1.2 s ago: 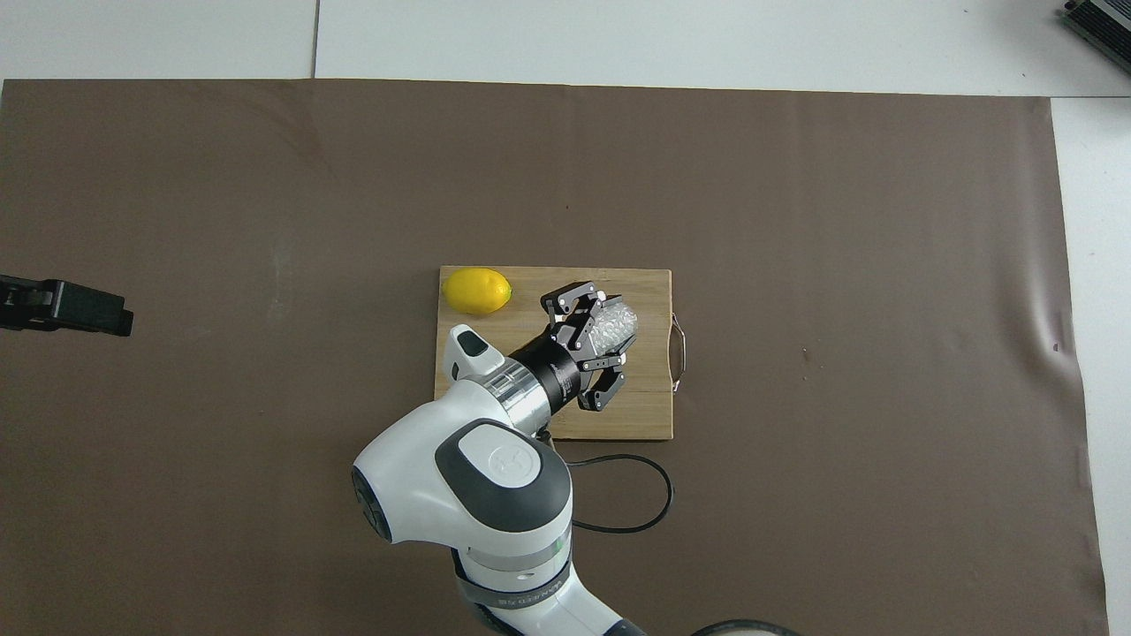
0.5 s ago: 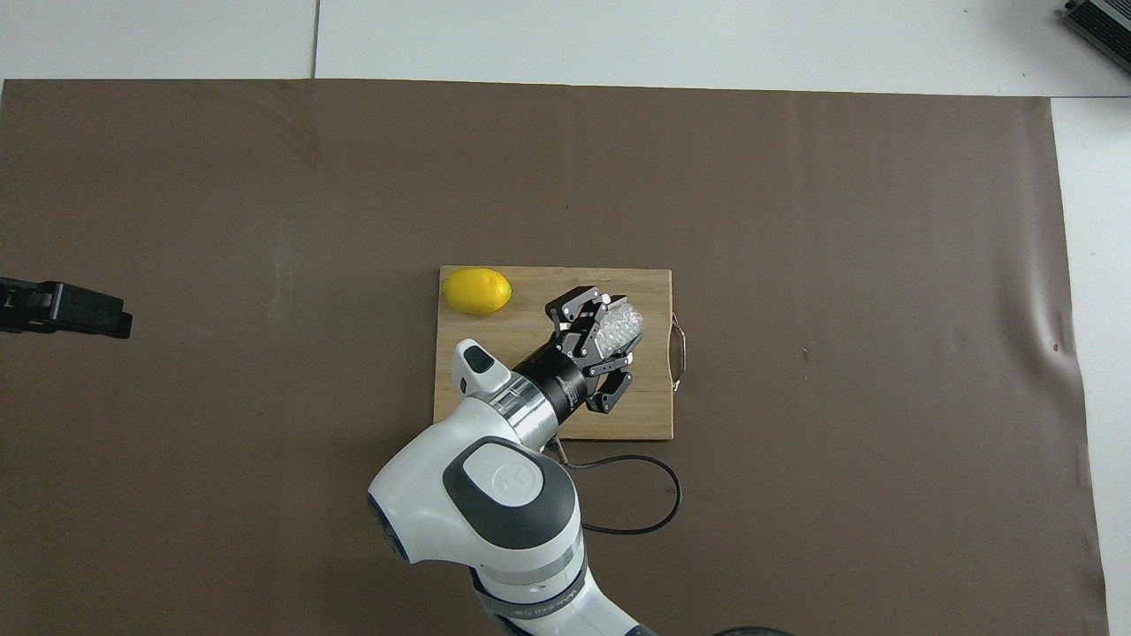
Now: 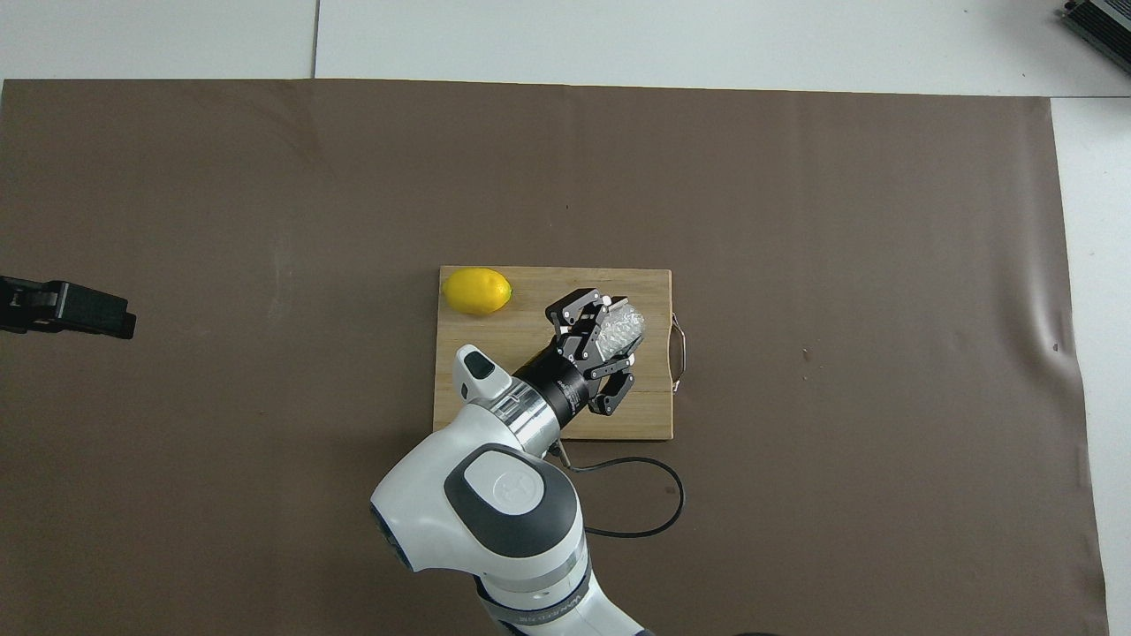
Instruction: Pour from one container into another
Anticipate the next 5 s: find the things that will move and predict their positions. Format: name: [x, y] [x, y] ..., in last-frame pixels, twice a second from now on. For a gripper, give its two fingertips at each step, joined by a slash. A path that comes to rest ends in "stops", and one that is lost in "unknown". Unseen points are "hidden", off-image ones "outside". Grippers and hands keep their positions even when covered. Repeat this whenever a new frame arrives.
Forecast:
small clear glass: [615, 330] [608, 332] [607, 335] [610, 339] [610, 346] [613, 342] [625, 333] [642, 326] [680, 313] hidden [795, 307]
robot's left gripper: [115, 323]/[12, 318] [122, 325]/[20, 319] [121, 306]/[20, 300] [122, 305]/[21, 300] stops
robot's right gripper: [622, 297]/[635, 331] [610, 299]/[625, 333] [615, 303]/[630, 335] [612, 306]/[629, 338] [612, 309]/[628, 341] [622, 306]/[634, 339] [628, 303]/[636, 337] [673, 283]/[672, 322] [728, 272]/[721, 310] [778, 281]/[770, 317] [801, 294]/[799, 328]

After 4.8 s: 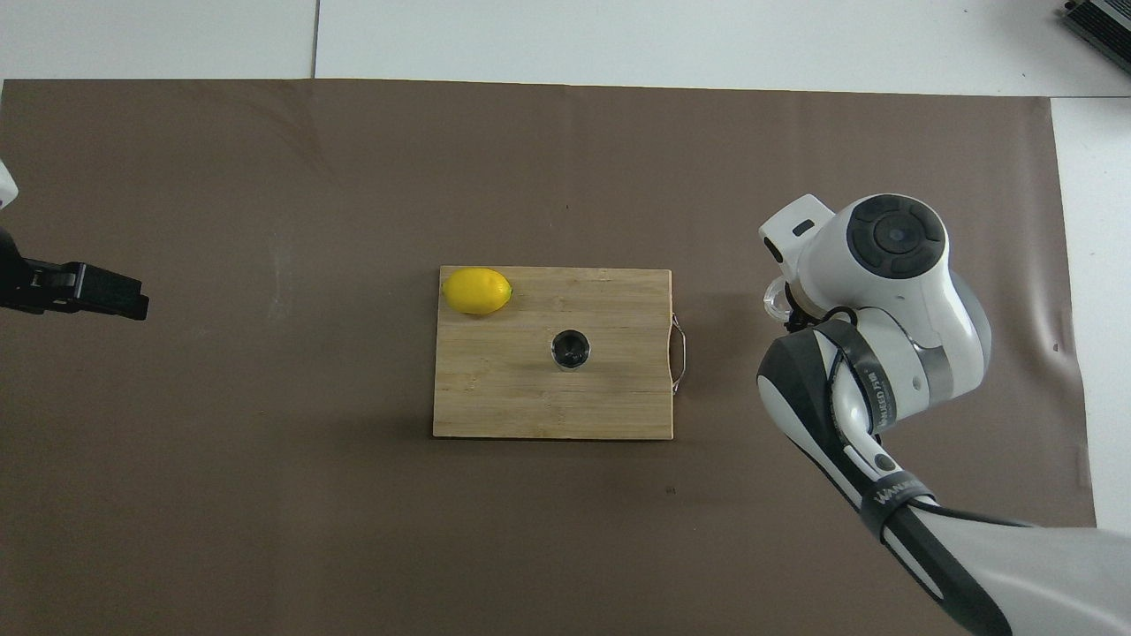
small clear glass: [785, 299] [806, 317] [805, 333] [813, 339] stops
robot's left gripper: [129, 304]/[30, 299] [129, 304]/[30, 299] [131, 303]/[33, 299] [133, 302]/[35, 298] [135, 302]/[37, 298] [135, 302]/[37, 298] [129, 291]/[32, 289] [118, 278]/[19, 275] [113, 274]/[10, 270] [94, 274]/outside [88, 275]/outside
robot's right gripper: [794, 288]/[789, 323] [811, 308]/[813, 341] [800, 320]/[806, 353] [810, 326]/[817, 358] [808, 318]/[818, 369] [818, 301]/[831, 362] [860, 290]/[861, 361] [879, 283]/[844, 351] [908, 285]/[836, 321] [956, 291]/[866, 287] [988, 295]/[893, 284]

